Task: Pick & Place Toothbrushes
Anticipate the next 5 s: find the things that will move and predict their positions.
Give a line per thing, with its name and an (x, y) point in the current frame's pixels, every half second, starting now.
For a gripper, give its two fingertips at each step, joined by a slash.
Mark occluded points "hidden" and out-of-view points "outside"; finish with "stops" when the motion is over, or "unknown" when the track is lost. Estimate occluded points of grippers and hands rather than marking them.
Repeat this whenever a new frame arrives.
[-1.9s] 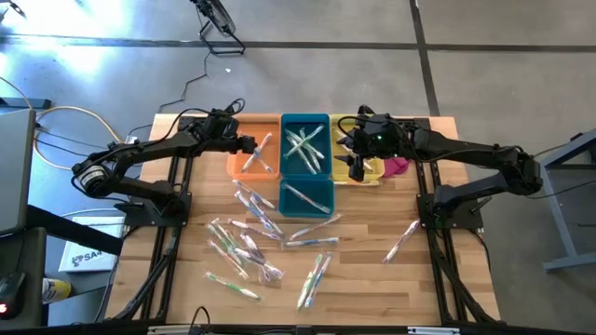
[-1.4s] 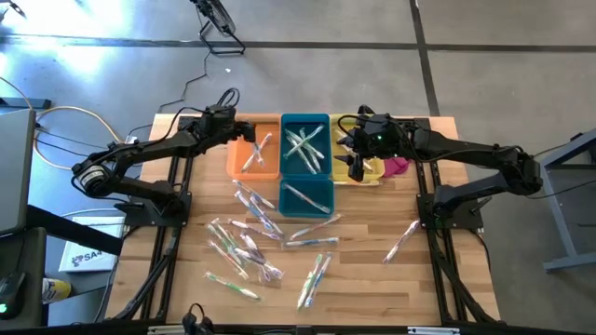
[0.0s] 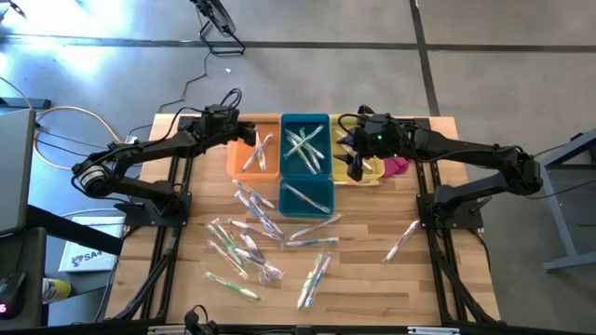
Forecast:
robot's left gripper: (252, 123)/(255, 124) (253, 124)/(254, 125) (255, 125)/(256, 126) (253, 130)/(254, 131) (256, 142)/(257, 144) (249, 151)/(250, 153) (250, 150)/(251, 153) (250, 151)/(251, 154) (255, 160)/(256, 161) (255, 170)/(255, 170) (251, 191)/(251, 191)
robot's right gripper: (334, 156)/(337, 144) (331, 152)/(334, 140) (329, 151)/(330, 151) (339, 151)/(339, 150) (332, 150)/(332, 150) (346, 151)/(346, 151) stops

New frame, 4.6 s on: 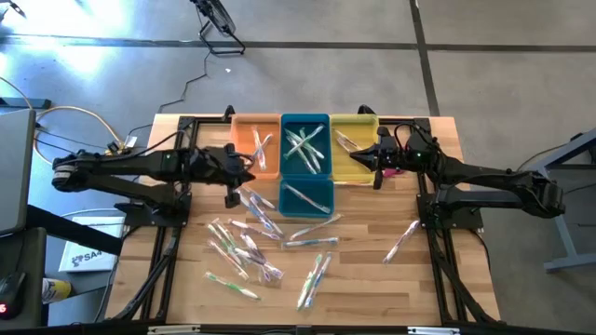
robot's left gripper: (255, 177)/(255, 177) (250, 195)/(250, 195) (249, 205)/(249, 205) (245, 213)/(245, 215) (238, 209)/(241, 219) (239, 217)/(240, 227) (236, 217)/(236, 227) (239, 219)/(239, 228) (239, 220)/(240, 230) (240, 224)/(240, 231) (238, 227)/(238, 229)

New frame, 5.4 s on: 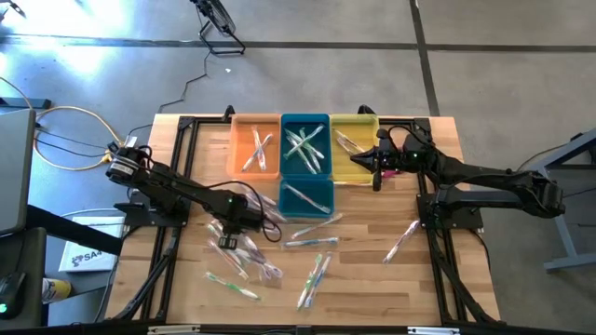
wrapped purple toothbrush: (252, 227) (249, 213) (253, 202) (254, 205) (255, 209) (256, 212) (266, 197) (270, 193) (276, 197) (277, 197) (281, 196)
wrapped pink toothbrush: (258, 262) (256, 253) (252, 248) (257, 250) (262, 253) (266, 256) (275, 254) (276, 260) stops
robot's left gripper: (235, 226)/(234, 228) (226, 216)/(226, 218) (228, 209)/(228, 211) (228, 213)/(228, 215) (225, 219)/(225, 221) (236, 216)/(236, 218) (255, 187)/(255, 189) (256, 194)/(256, 196) (259, 200)/(260, 202) stops
robot's right gripper: (350, 158)/(350, 157) (350, 157)/(350, 157) (350, 157)/(350, 157) (350, 157)/(350, 157) (350, 157)/(350, 157) (350, 157)/(350, 157) (350, 158)/(350, 158) (351, 162)/(351, 162) (346, 167)/(346, 167) (326, 182)/(326, 182) (314, 194)/(311, 182)

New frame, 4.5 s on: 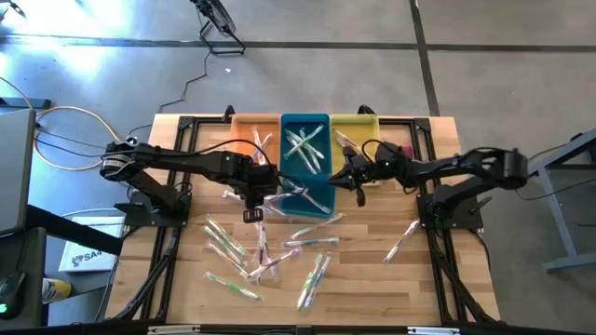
wrapped purple toothbrush: (277, 197) (281, 196) (282, 197) (284, 197) (286, 198) (287, 195) (298, 177) (330, 151) (343, 149) (357, 141) (359, 148)
robot's left gripper: (262, 200)/(262, 202) (264, 200)/(264, 202) (265, 200)/(265, 202) (265, 200)/(266, 202) (265, 199)/(266, 203) (259, 196)/(260, 206) (251, 191)/(253, 201) (247, 186)/(248, 193) (248, 186)/(248, 186) (242, 177)/(242, 177) (245, 179)/(245, 179)
robot's right gripper: (326, 182)/(326, 182) (314, 194)/(311, 182) (297, 203)/(294, 191) (295, 199)/(295, 195) (295, 198)/(295, 195) (296, 194)/(296, 192) (306, 175)/(306, 173) (339, 152)/(339, 150) (352, 149)/(352, 147) (362, 142)/(363, 140) (365, 148)/(366, 147)

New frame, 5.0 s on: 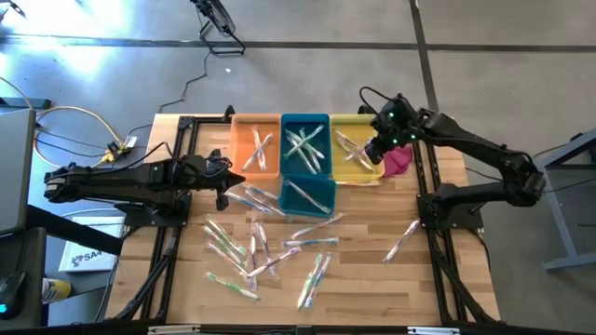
robot's left gripper: (245, 179)/(245, 179) (246, 180)/(246, 180) (246, 180)/(246, 180) (246, 180)/(246, 180) (246, 180)/(246, 180) (245, 177)/(245, 177) (243, 169)/(243, 169) (242, 165)/(242, 165) (240, 157)/(240, 157) (241, 157)/(241, 157) (247, 173)/(247, 173)
robot's right gripper: (365, 148)/(366, 147) (361, 154)/(362, 153) (359, 150)/(363, 148) (361, 145)/(369, 140) (360, 144)/(362, 142) (353, 138)/(353, 138) (335, 133)/(335, 133) (326, 129)/(326, 129) (327, 120)/(327, 120) (324, 132)/(324, 132) (323, 139)/(323, 139)

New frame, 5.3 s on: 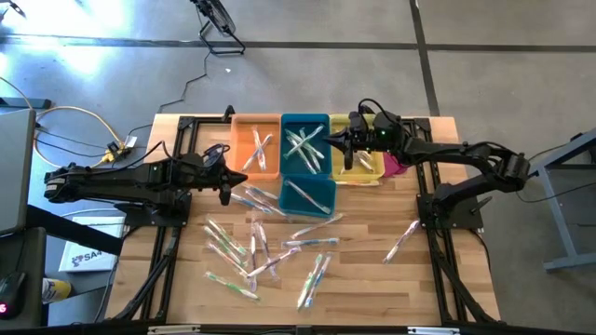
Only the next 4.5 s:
robot's left gripper: (248, 177)/(248, 177) (251, 182)/(251, 182) (255, 195)/(255, 195) (256, 204)/(256, 204) (260, 212)/(260, 212) (263, 233)/(263, 233) (253, 256)/(253, 256) (255, 265)/(255, 265) (261, 262)/(261, 262) (264, 261)/(269, 269)

